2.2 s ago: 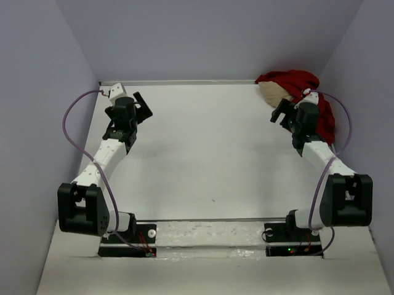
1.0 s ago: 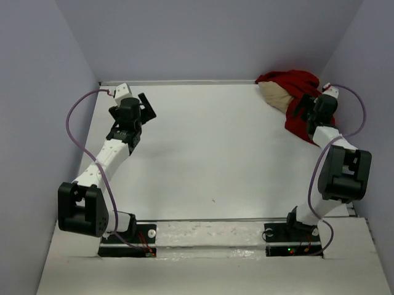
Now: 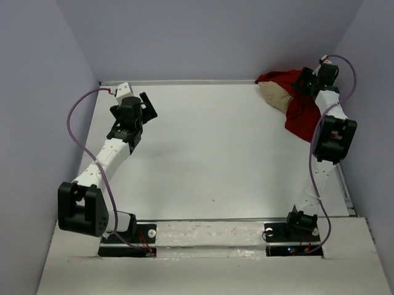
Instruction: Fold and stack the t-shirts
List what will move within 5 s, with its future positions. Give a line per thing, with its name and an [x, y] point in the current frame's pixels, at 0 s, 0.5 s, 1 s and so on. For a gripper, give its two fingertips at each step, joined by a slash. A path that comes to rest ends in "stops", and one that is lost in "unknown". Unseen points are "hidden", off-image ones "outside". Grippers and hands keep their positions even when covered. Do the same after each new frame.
red t-shirt: [302, 102] [302, 102] [302, 102] [289, 103] [275, 104] [241, 116] [212, 143] [205, 157] stops
robot's left gripper: [130, 116]/[149, 108] [132, 115]/[151, 107] [132, 115]/[151, 107] [134, 115]/[153, 108] [138, 116]/[157, 109] [140, 116]/[159, 109] [142, 116]/[162, 110] [150, 114]/[170, 110] [150, 118]/[171, 114] [151, 124]/[172, 122] [154, 125]/[175, 124]
robot's right gripper: [294, 85]/[306, 90] [291, 93]/[304, 99] [298, 97]/[298, 97] [302, 95]/[302, 95] [276, 88]/[276, 88] [262, 72]/[262, 72] [214, 144]/[214, 144] [190, 163]/[207, 154] [236, 97]/[254, 97] [230, 135]/[242, 134] [230, 147]/[240, 145]

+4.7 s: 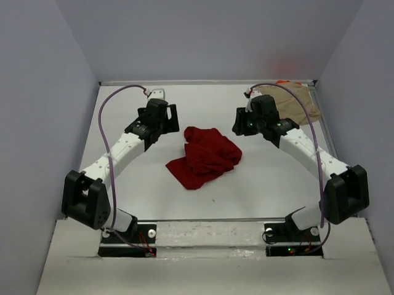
robot's left gripper: [153, 126]/[174, 124] [161, 123]/[181, 123] [169, 135]/[189, 136] [172, 139]/[191, 142] [174, 132]/[192, 134] [174, 130]/[192, 133] [175, 131]/[193, 133] stops
robot's right gripper: [233, 129]/[241, 128] [228, 151]/[238, 150] [231, 147]/[245, 145] [231, 157]/[244, 155] [225, 149]/[235, 147] [223, 145]/[231, 144] [224, 145]/[232, 144] [222, 145]/[227, 145] [221, 150]/[234, 149] [224, 156]/[237, 154] [219, 150]/[226, 149]

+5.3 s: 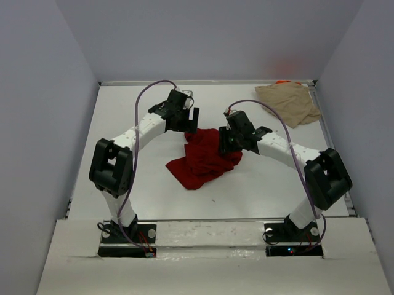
red t-shirt: [205, 157] [207, 158] [211, 152] [217, 141] [223, 124] [233, 92] [227, 115] [233, 122] [235, 132] stops
robot's left gripper: [177, 128]/[195, 131] [177, 130]/[195, 132] [177, 129]/[195, 131] [177, 129]/[195, 131] [175, 128]/[193, 130] [171, 124]/[190, 124] [152, 99]/[173, 97] [157, 109]/[177, 107] [166, 113]/[185, 112] [167, 113]/[186, 113] [191, 127]/[209, 131]
robot's right gripper: [219, 150]/[226, 149] [223, 156]/[228, 155] [226, 143]/[226, 143] [228, 111]/[228, 111] [213, 73]/[213, 73] [234, 47]/[234, 47] [208, 77]/[208, 77] [243, 79]/[243, 79] [242, 98]/[244, 97] [252, 98]/[252, 98] [222, 126]/[237, 122]

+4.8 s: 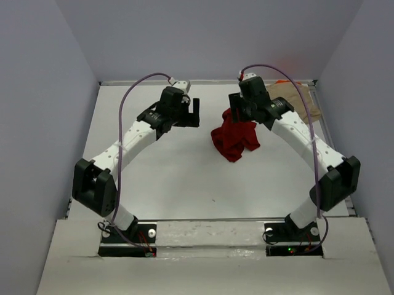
robot's left gripper: [179, 118]/[199, 120] [200, 132]/[217, 135] [209, 135]/[225, 137] [208, 142]/[224, 144] [207, 131]/[221, 133] [207, 131]/[217, 130] [209, 137]/[218, 134] [203, 131]/[214, 128] stops
robot's right gripper: [235, 115]/[250, 112] [229, 126]/[244, 123] [229, 101]/[244, 98] [230, 126]/[242, 123] [228, 121]/[238, 119] [241, 119]/[250, 119] [252, 119]/[258, 122] [249, 134]/[253, 137] [246, 122]/[251, 124] [241, 123]/[245, 126] [242, 124]/[247, 126]

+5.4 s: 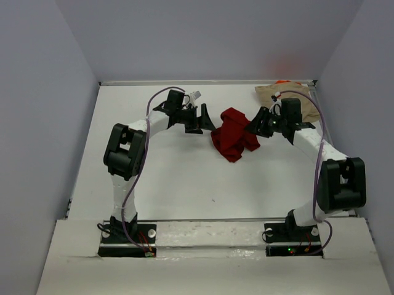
red t-shirt: [235, 135] [234, 134] [235, 132] [240, 134] [246, 135] [246, 136] [244, 138] stops
robot's left gripper: [204, 132]/[216, 129] [204, 132]/[216, 129] [207, 135]/[219, 132] [207, 136]/[219, 134] [210, 142]/[223, 139] [212, 143]/[224, 141] [210, 141]/[223, 139] [202, 136]/[215, 134] [195, 129]/[211, 128] [190, 125]/[206, 122] [200, 125]/[216, 124]
robot's right gripper: [244, 128]/[249, 131] [240, 129]/[240, 129] [248, 121]/[248, 121] [270, 126]/[270, 126] [266, 108]/[266, 108] [257, 116]/[257, 116] [256, 117]/[256, 117] stops

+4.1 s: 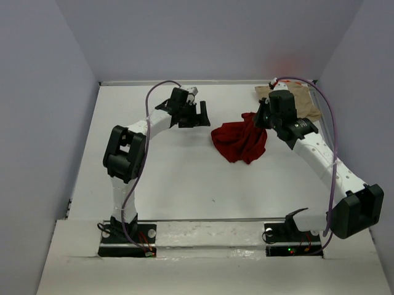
red t-shirt: [242, 139] [242, 139] [242, 139] [242, 140] [242, 140] [242, 140] [242, 140] [238, 139] [231, 137] [227, 136] [223, 136]
robot's left gripper: [194, 126]/[210, 125] [190, 125]/[206, 122] [205, 126]/[221, 126] [211, 133]/[227, 134] [209, 140]/[224, 140] [214, 138]/[220, 138] [215, 139]/[215, 139] [211, 136]/[211, 136] [203, 125]/[203, 125] [197, 124]/[197, 124] [192, 124]/[192, 124]
robot's right gripper: [255, 117]/[255, 117] [255, 119]/[255, 119] [255, 119]/[255, 119] [255, 119]/[255, 119] [255, 119]/[255, 119] [255, 119]/[255, 119] [253, 121]/[253, 121] [253, 126]/[253, 126] [256, 136]/[256, 136] [254, 140]/[254, 140] [249, 139]/[249, 139]

